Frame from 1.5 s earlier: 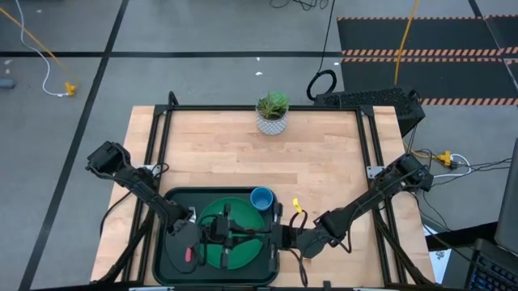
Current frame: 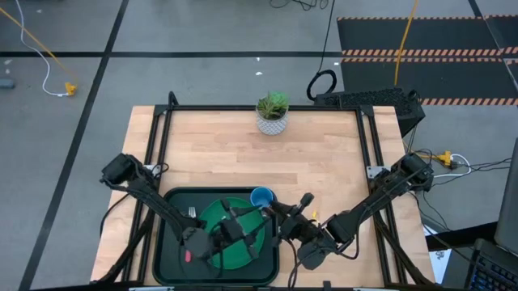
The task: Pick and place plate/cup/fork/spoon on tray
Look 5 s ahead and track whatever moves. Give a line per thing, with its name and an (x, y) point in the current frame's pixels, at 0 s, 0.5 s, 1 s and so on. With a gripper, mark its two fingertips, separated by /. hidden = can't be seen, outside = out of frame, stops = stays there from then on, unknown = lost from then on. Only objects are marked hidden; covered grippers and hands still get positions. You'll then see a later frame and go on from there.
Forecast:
metal spoon: (265, 213) (265, 216) (265, 218) (265, 216) (264, 219) (258, 245) (256, 260) (260, 256) (264, 252) (274, 220) (274, 210)
robot's left gripper: (263, 205)/(270, 218) (266, 200)/(272, 208) (269, 207)/(275, 216) (272, 206)/(274, 209) (272, 210)/(272, 210) (266, 228)/(266, 229) (271, 264)/(271, 265) (271, 270)/(271, 271) (273, 262)/(273, 263) (265, 224)/(268, 236) (274, 203)/(278, 214)
robot's right gripper: (270, 201)/(270, 201) (274, 199)/(274, 199) (270, 202)/(270, 202) (272, 200)/(272, 200) (272, 203)/(273, 201) (271, 227)/(276, 213) (273, 263)/(270, 246) (276, 271)/(272, 259) (270, 258)/(270, 258) (281, 206)/(281, 206) (287, 196)/(287, 196)

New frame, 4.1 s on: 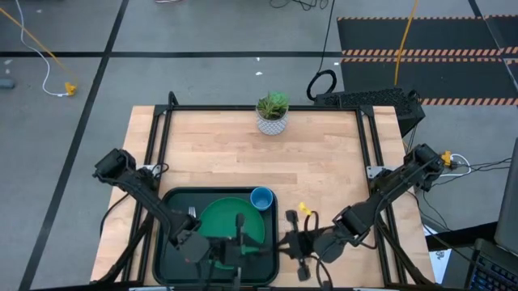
metal spoon: (265, 251) (277, 213) (273, 209) (270, 206) (267, 200) stops
robot's left gripper: (273, 252)/(272, 256) (267, 216)/(271, 227) (275, 203)/(279, 214) (275, 197)/(280, 207) (277, 191)/(281, 198) (278, 189)/(281, 195) (277, 194)/(280, 200) (276, 192)/(280, 197) (275, 187)/(279, 193) stops
robot's right gripper: (269, 250)/(269, 250) (286, 201)/(286, 201) (287, 195)/(287, 195) (286, 191)/(286, 191) (285, 185)/(285, 185) (285, 183)/(285, 183) stops

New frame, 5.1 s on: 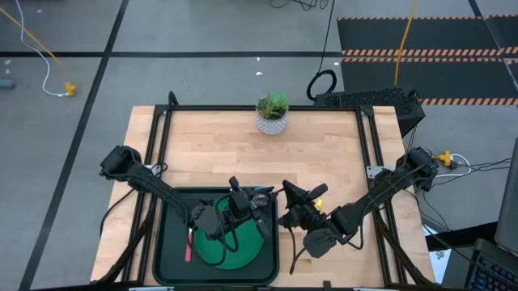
metal spoon: (265, 198) (265, 197) (263, 197) (260, 198) hidden hidden hidden (180, 254) (178, 249) (175, 242) (173, 235)
robot's left gripper: (274, 186)/(278, 192) (277, 190)/(277, 191) (278, 193)/(278, 194) (260, 192)/(260, 193) (222, 200)/(222, 200) (180, 224)/(181, 225) (172, 243)/(173, 243) (180, 244)/(180, 244) (178, 246)/(179, 246) (175, 239)/(175, 239) (174, 231)/(175, 231)
robot's right gripper: (284, 180)/(284, 180) (284, 180)/(284, 180) (283, 183)/(285, 181) (276, 195)/(286, 184) (280, 207)/(289, 195) (280, 211)/(288, 200) (281, 211)/(288, 200) stops

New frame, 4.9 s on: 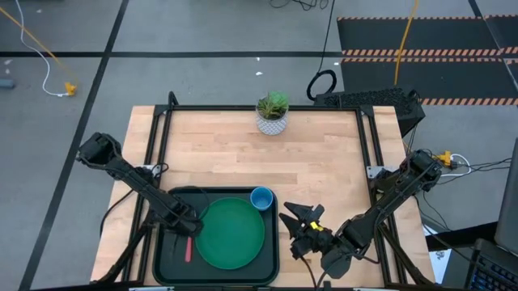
robot's left gripper: (176, 233)/(177, 233) (173, 230)/(176, 231) (176, 237)/(180, 238) (165, 243)/(169, 244) (164, 246)/(168, 247) (163, 251)/(167, 252) (164, 248)/(168, 250) (167, 252)/(171, 253) (174, 249)/(178, 249) (182, 241)/(186, 242) (182, 228)/(186, 228)

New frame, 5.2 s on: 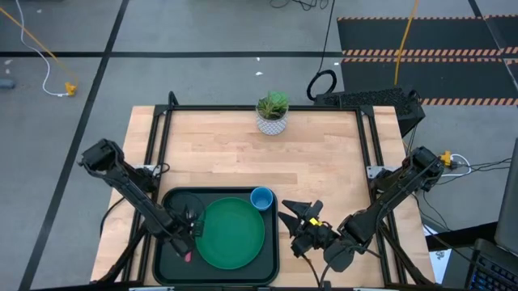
robot's left gripper: (181, 227)/(185, 228) (178, 226)/(182, 226) (177, 225)/(181, 226) (176, 230)/(180, 231) (174, 232)/(178, 233) (186, 214)/(189, 216) (213, 189)/(216, 193) (222, 170)/(224, 173) (259, 204)/(259, 204) (247, 196)/(247, 197) (231, 190)/(231, 191)
robot's right gripper: (278, 212)/(283, 201) (278, 212)/(283, 201) (278, 212)/(283, 201) (278, 212)/(283, 201) (278, 212)/(283, 201) (281, 217)/(287, 206) (297, 223)/(297, 223) (318, 197)/(318, 197) (324, 203)/(324, 203) (321, 204)/(321, 204) (321, 206)/(321, 206)

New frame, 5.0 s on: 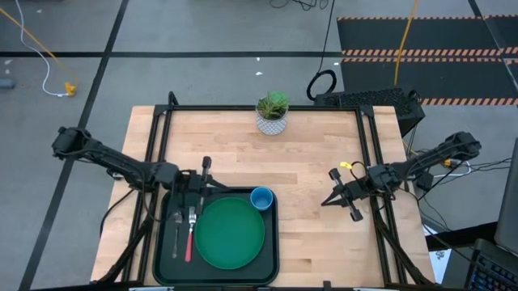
robot's left gripper: (231, 190)/(231, 190) (227, 187)/(227, 188) (227, 187)/(227, 188) (227, 186)/(227, 186) (228, 179)/(228, 179) (222, 175)/(222, 176) (219, 175)/(219, 175) (214, 174)/(214, 174) (206, 164)/(206, 165) (207, 164)/(207, 164) (206, 169)/(206, 169)
robot's right gripper: (321, 206)/(321, 206) (320, 196)/(320, 196) (323, 185)/(323, 185) (325, 178)/(325, 178) stops

